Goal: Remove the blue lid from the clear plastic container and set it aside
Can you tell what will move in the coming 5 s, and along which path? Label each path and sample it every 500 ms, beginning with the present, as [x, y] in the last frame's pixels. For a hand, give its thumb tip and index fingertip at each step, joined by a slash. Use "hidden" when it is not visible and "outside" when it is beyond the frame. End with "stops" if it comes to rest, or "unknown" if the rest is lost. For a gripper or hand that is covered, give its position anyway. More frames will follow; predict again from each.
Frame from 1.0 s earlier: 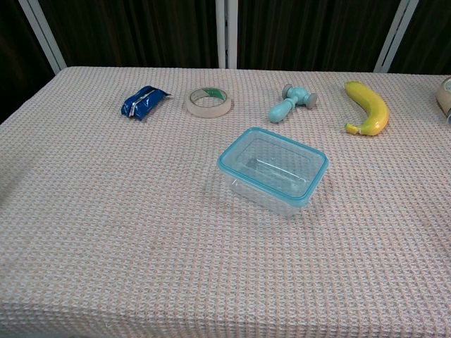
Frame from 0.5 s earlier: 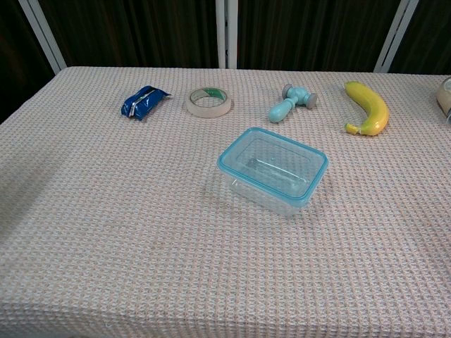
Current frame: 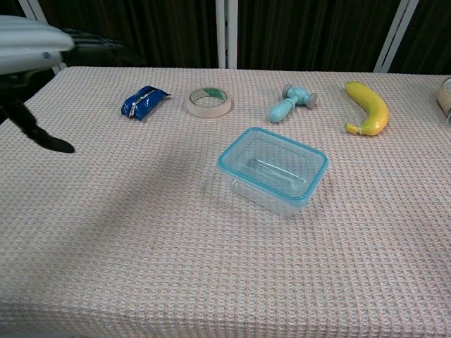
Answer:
blue lid: [273, 165] [273, 165] [273, 165] [275, 165] [266, 152] [253, 143] [247, 143] [250, 144] stops
clear plastic container: [271, 175] [271, 175] [271, 175] [273, 175] [264, 163] [251, 154] [246, 154] [248, 155] stops
left hand: [73, 150]/[143, 62] [190, 177]/[265, 120] [215, 178]/[281, 126] [226, 182]/[285, 132] [221, 173]/[268, 124] [212, 167]/[248, 118] [209, 170]/[239, 120] [210, 171]/[240, 121] [210, 172]/[240, 122] stops
right hand: outside outside outside outside outside [339, 178]/[309, 131] [311, 182]/[283, 135] [293, 180]/[267, 136] [286, 179]/[258, 135] [282, 179]/[250, 135] [282, 174]/[252, 129]

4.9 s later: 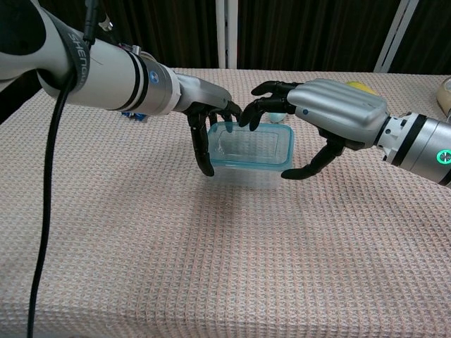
blue lid: [250, 146] [250, 145] [248, 143] [249, 141] [250, 140] [247, 137] [245, 136] [242, 132] [247, 112] [300, 69] [336, 92]
clear plastic container: [249, 158] [249, 158] [248, 157] [248, 156] [249, 157] [248, 160] [246, 159] [245, 158] [249, 167] [256, 170] [258, 170]
left hand: [211, 175]/[241, 124] [210, 176]/[242, 124] [211, 177]/[241, 126] [212, 178]/[241, 127] [213, 179]/[242, 128] [211, 181]/[242, 130] [208, 180]/[242, 125] [200, 174]/[236, 115] [178, 155]/[213, 95] [127, 123]/[149, 64] [49, 108]/[60, 39]
right hand: [282, 175]/[252, 130] [280, 172]/[252, 129] [279, 166]/[255, 125] [282, 160]/[262, 122] [283, 156]/[267, 121] [280, 144]/[269, 124] [274, 138]/[266, 129] [274, 129]/[267, 125] [284, 103]/[279, 98] [338, 52]/[336, 42] [367, 70]/[355, 51]

